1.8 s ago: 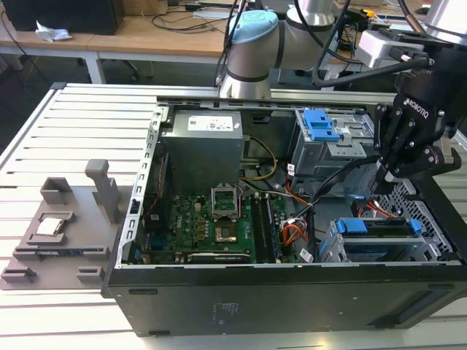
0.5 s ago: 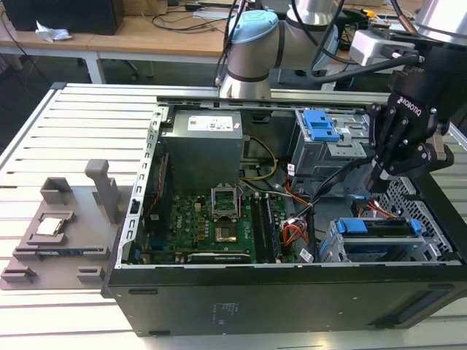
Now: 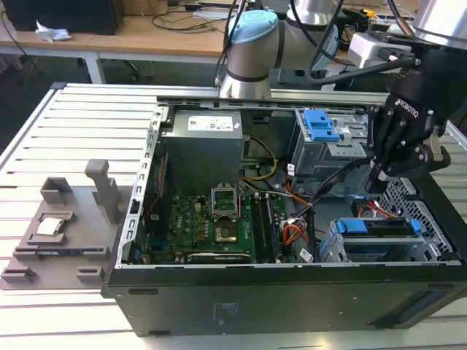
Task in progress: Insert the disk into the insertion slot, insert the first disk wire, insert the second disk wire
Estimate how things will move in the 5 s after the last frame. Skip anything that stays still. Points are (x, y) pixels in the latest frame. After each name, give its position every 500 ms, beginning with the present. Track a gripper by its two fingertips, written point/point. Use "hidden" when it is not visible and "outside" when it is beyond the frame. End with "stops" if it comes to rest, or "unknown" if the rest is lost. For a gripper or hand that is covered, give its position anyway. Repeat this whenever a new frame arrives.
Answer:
gripper: (375, 189)/(375, 189) (369, 190)/(369, 190) (361, 190)/(362, 190) (361, 190)/(361, 190) (361, 190)/(361, 190) (359, 187)/(363, 193) (357, 187)/(363, 197) (356, 191)/(362, 200) (354, 195)/(361, 204) (356, 200)/(363, 208) (362, 204)/(369, 213)

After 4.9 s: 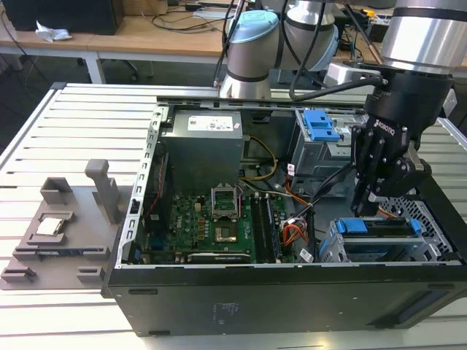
gripper: (361, 204)/(368, 212) (363, 205)/(371, 214) (366, 208)/(368, 210) (366, 209)/(367, 210) (366, 209)/(367, 210) (368, 206)/(369, 207) (372, 200)/(373, 201) (373, 202)/(375, 203) (378, 210)/(379, 212) stops

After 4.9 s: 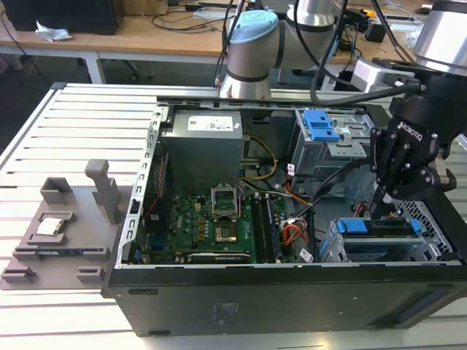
gripper: (379, 210)/(381, 212) (381, 211)/(382, 212) (384, 214)/(386, 216) (386, 216)/(387, 218) (387, 216)/(388, 218) (387, 216)/(388, 218) (388, 216)/(389, 217) (389, 209)/(394, 215) (390, 205)/(394, 211) (385, 202)/(389, 208) (379, 195)/(383, 200)

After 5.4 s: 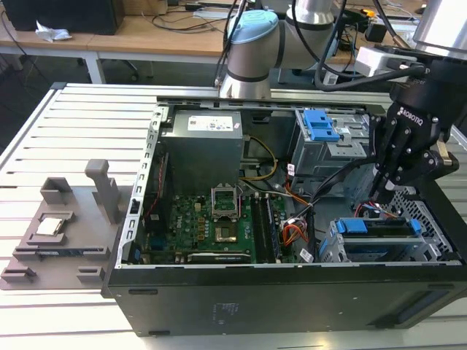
gripper: (378, 195)/(382, 200) (377, 194)/(383, 201) (375, 192)/(385, 203) (366, 192)/(376, 204) (365, 193)/(374, 205) (363, 195)/(372, 206) (362, 196)/(371, 207) (361, 197)/(371, 208) (362, 199)/(371, 210) (366, 199)/(376, 210) (368, 201)/(379, 212)

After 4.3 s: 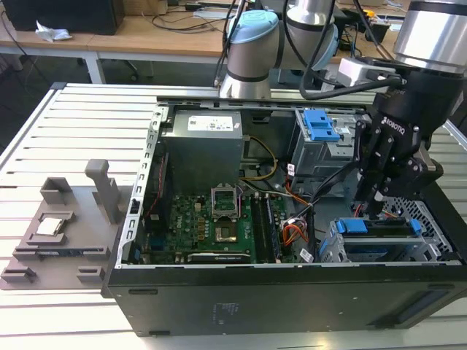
gripper: (365, 199)/(375, 210) (367, 200)/(378, 211) (369, 202)/(380, 213) (368, 206)/(379, 217) (368, 208)/(379, 219) (371, 211)/(375, 216) (372, 210)/(376, 214) (377, 201)/(381, 205) (377, 201)/(381, 205) (377, 201)/(382, 206) (381, 203)/(386, 207)

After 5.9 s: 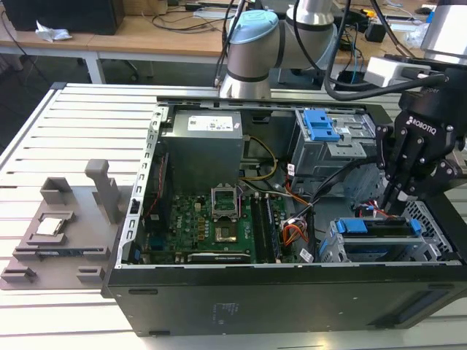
gripper: (390, 207)/(395, 211) (388, 207)/(393, 211) (385, 204)/(397, 214) (373, 196)/(386, 208) (363, 200)/(376, 213) (362, 207)/(375, 220) (363, 208)/(376, 220) (366, 211)/(371, 217) (368, 210)/(372, 214) (369, 209)/(374, 214) (378, 210)/(383, 214)

